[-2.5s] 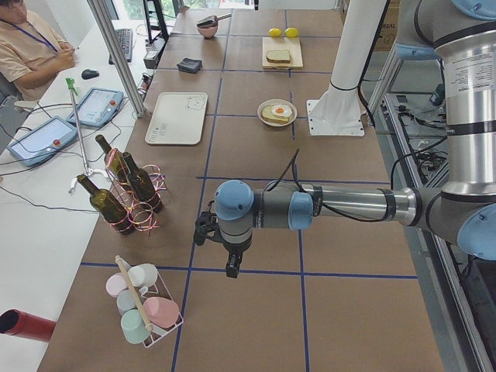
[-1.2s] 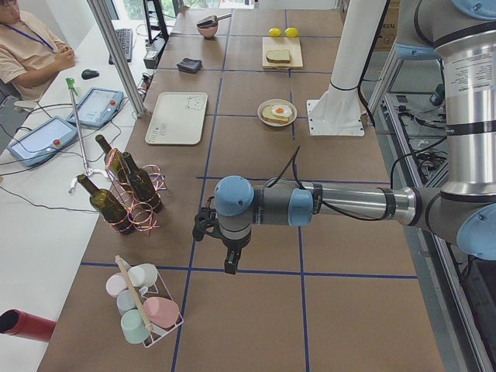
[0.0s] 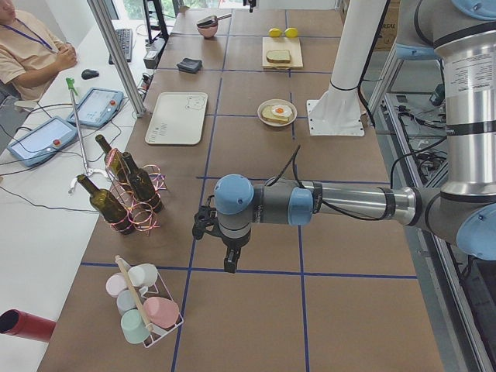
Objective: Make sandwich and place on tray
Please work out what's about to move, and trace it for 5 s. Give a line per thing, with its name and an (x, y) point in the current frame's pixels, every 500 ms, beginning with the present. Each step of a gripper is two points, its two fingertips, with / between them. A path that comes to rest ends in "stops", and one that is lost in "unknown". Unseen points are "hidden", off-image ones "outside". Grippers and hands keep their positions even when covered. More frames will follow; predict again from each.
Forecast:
robot's right gripper: (252, 14)/(246, 8) (257, 9)/(252, 4) (262, 17)/(259, 13) (266, 36)/(265, 32) (273, 48)/(272, 44) (277, 49)/(276, 46) (278, 51)/(276, 48) (277, 54)/(276, 51) stops

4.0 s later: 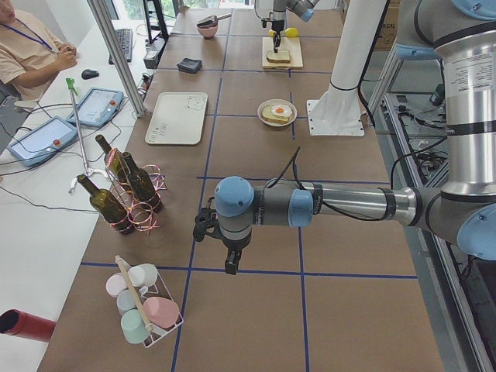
plain bread slice: (278, 56) (279, 57) (280, 59) (279, 71) (276, 86) (273, 101) (274, 107) stops
robot's left gripper: (234, 268)/(241, 240) (234, 268)/(241, 240) (234, 268)/(241, 240) (234, 268)/(241, 241) (234, 269)/(242, 241) (235, 270)/(242, 242) (235, 270)/(242, 242) (235, 270)/(242, 242) (232, 266)/(240, 238) (212, 247)/(223, 221) (197, 223)/(213, 200)
robot's right gripper: (277, 54)/(276, 52) (277, 53)/(277, 53) (279, 53)/(278, 53) (273, 56)/(273, 56) (262, 67)/(262, 67) (270, 92)/(270, 92) (273, 101)/(273, 101) (273, 100)/(273, 100) (260, 84)/(261, 80) (245, 63)/(243, 57) (242, 35)/(238, 29)

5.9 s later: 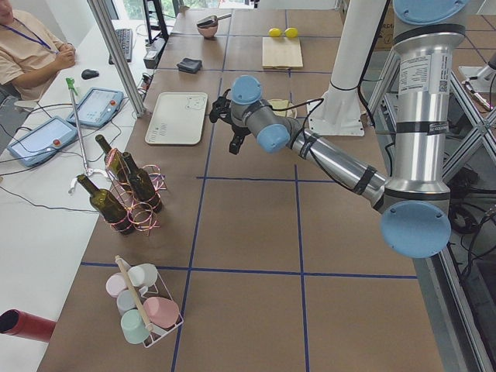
plain bread slice: (274, 109) hidden hidden hidden hidden hidden (274, 109) (274, 109) (274, 108) (269, 105) (244, 103)
round white plate: (277, 113) hidden hidden hidden hidden hidden (277, 113) (277, 113) (276, 112) (271, 109) (247, 107)
robot's left gripper: (234, 152)/(245, 132) (254, 130)/(259, 111) (261, 123)/(262, 106) (260, 134)/(261, 118) (263, 131)/(263, 123) (271, 130)/(271, 122) (277, 130)/(277, 122) (279, 130)/(279, 124) (280, 126)/(280, 126) (276, 123)/(276, 122) (255, 120)/(255, 120)
robot's right gripper: (257, 9)/(254, 3) (259, 8)/(256, 3) (264, 9)/(262, 3) stops

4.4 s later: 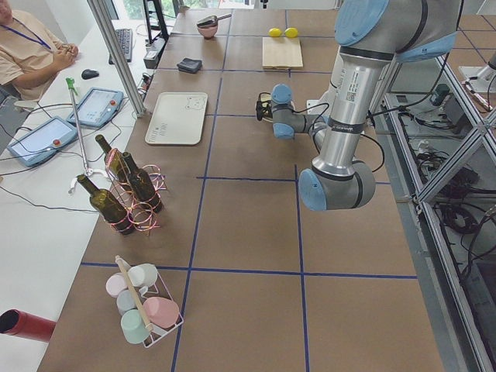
plain bread slice: (274, 105) (249, 104) (224, 102) (198, 100) (180, 101) (173, 105) (172, 111) stops
round white plate: (276, 109) (251, 107) (227, 106) (202, 104) (183, 104) (177, 109) (176, 114) stops
bread slice with fried egg: hidden hidden (215, 105) (202, 104) (183, 105) (177, 110) (176, 115) stops
robot's left gripper: (278, 124)/(278, 123) (260, 121)/(260, 120) (230, 120)/(230, 119) (203, 116)/(203, 115) (186, 116)/(186, 115) (178, 121)/(178, 120) (178, 123)/(179, 111) (187, 124)/(190, 108) (204, 135)/(212, 120) (207, 180)/(220, 164) (230, 245)/(239, 221)

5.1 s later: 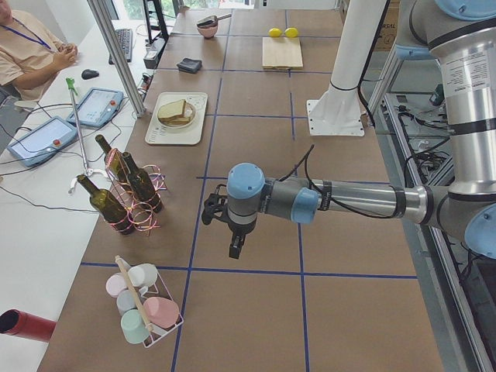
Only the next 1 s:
robot's left gripper: (235, 252)/(243, 227) (250, 272)/(253, 244) (253, 273)/(256, 245)

